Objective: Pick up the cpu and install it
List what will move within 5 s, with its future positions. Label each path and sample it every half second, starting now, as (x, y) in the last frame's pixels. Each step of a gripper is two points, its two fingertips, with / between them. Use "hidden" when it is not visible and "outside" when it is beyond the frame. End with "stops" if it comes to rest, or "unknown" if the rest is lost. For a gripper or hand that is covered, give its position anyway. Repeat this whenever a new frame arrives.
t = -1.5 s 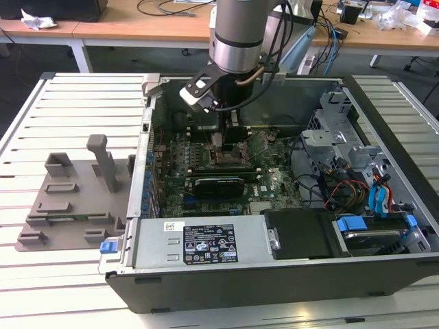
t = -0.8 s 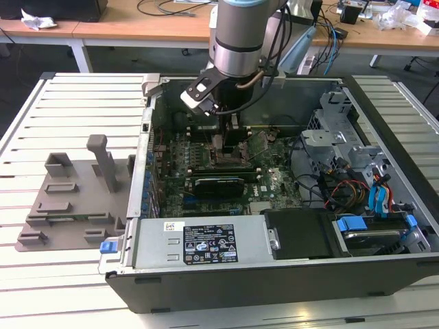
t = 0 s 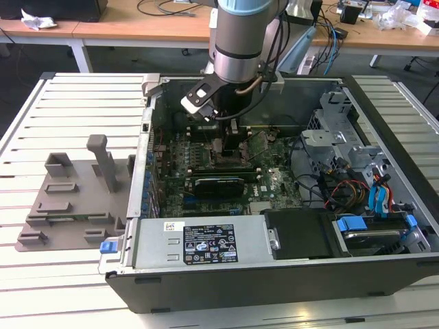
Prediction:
gripper: (226, 155)/(223, 141) (226, 157)/(223, 142) (225, 158)/(223, 144) (228, 161)/(226, 147) (229, 163)/(226, 149) (230, 163)/(227, 149) (229, 164)/(227, 150) (230, 164)/(227, 150) (230, 164)/(227, 148) (230, 157)/(228, 144) (229, 151)/(229, 146)

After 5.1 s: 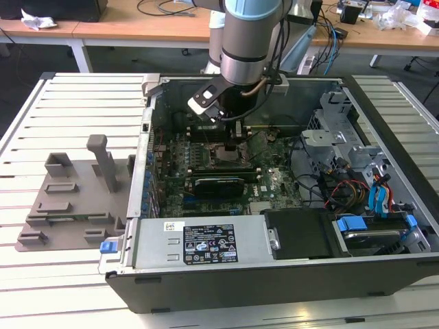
gripper: (229, 150)/(229, 146) (229, 145)/(229, 145) (230, 143)/(230, 142) (230, 141)/(230, 141) (230, 138)/(230, 138) (231, 135)/(231, 135) (231, 131)/(231, 131) (232, 124)/(232, 124) stops

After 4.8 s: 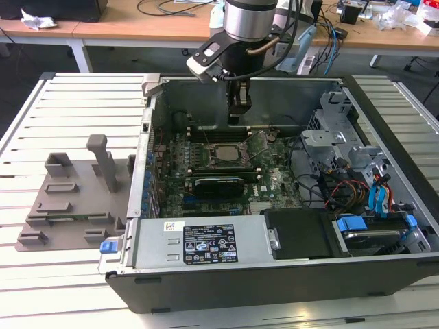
gripper: (232, 124)/(232, 123) (236, 123)/(236, 123) (246, 123)/(246, 123) (256, 123)/(256, 123) (266, 123)/(266, 123) (271, 123)/(271, 123) (276, 123)/(276, 123) (277, 128)/(276, 127) (277, 132)/(277, 131) (274, 140)/(274, 139) (271, 140)/(271, 140)

